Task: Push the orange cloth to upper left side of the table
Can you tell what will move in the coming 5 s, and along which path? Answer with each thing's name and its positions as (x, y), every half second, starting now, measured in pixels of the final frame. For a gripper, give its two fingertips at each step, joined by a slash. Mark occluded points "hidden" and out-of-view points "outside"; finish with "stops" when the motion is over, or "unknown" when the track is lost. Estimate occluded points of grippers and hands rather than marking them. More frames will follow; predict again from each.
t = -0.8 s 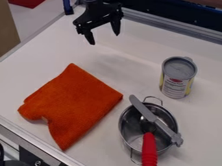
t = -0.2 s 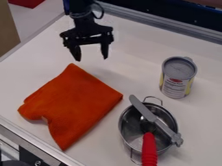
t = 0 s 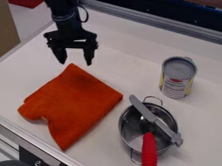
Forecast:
orange cloth: (70, 104) (70, 104) (73, 100) (80, 90) (87, 80) (97, 69) (111, 59) (114, 56) (115, 56) (119, 55) (121, 55)
black robot gripper: (63, 64)/(89, 65) (53, 84)/(65, 84) (53, 94)/(56, 93) (65, 86)/(68, 86) (77, 79)/(80, 79) (90, 70)/(94, 70) (105, 59)/(109, 60) (109, 56)/(113, 56) (107, 55)/(114, 56) (102, 45)/(122, 47) (95, 40)/(122, 40)

